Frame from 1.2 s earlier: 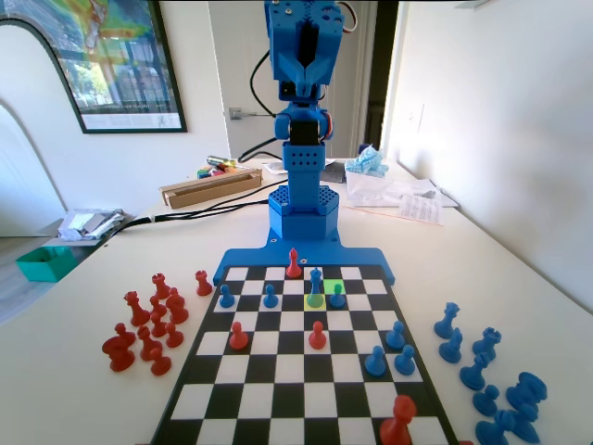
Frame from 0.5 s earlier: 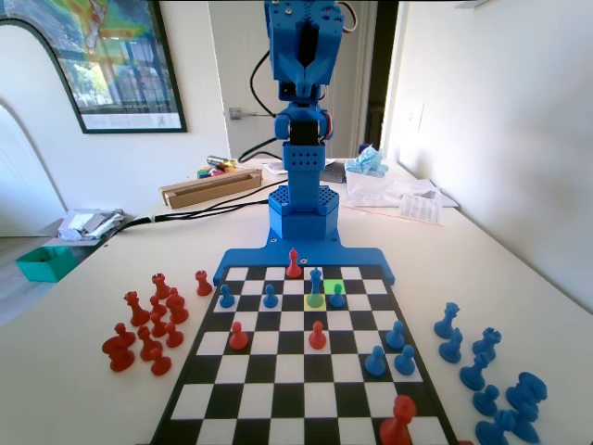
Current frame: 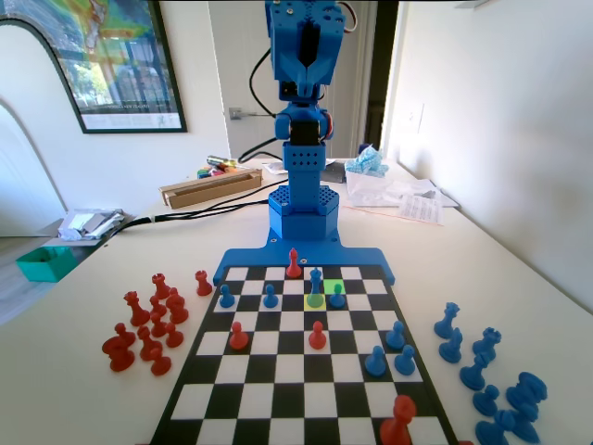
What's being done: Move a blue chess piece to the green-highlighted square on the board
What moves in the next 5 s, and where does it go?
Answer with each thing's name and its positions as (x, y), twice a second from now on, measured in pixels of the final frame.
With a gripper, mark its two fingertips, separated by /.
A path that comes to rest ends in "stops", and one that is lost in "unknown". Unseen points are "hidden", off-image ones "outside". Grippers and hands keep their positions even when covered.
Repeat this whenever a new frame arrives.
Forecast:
tall blue chess piece: (315, 289) (315, 289) (315, 289) (315, 289) (315, 289) (315, 289) (315, 289) (315, 289) (319, 281) (327, 269) (338, 267)
gripper: (297, 118)/(297, 118) (316, 102)/(317, 102) (303, 154)/(303, 154) (305, 253)/(313, 249) (314, 292)/(327, 284) (318, 306)/(330, 299) (316, 305)/(328, 298) (313, 305)/(321, 299) (312, 297)/(315, 295) (325, 283)/(328, 281) (337, 282)/(339, 280)

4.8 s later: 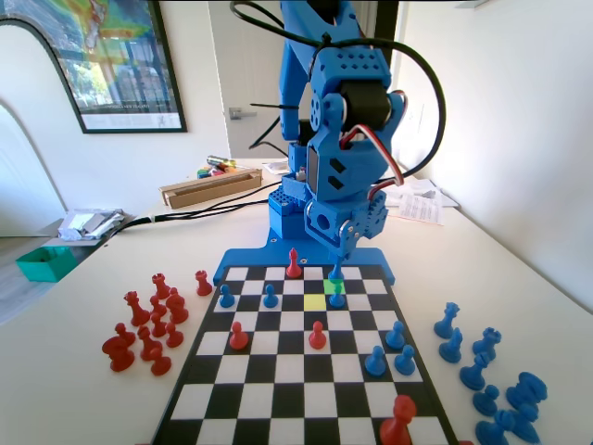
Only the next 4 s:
gripper: (334, 280)/(337, 278) (337, 286)/(340, 284) (336, 288)/(339, 286) (334, 286)/(346, 278) (346, 257)/(359, 252) (326, 155)/(330, 155) (301, 123)/(301, 123) (297, 116)/(297, 116) (298, 116)/(298, 116)

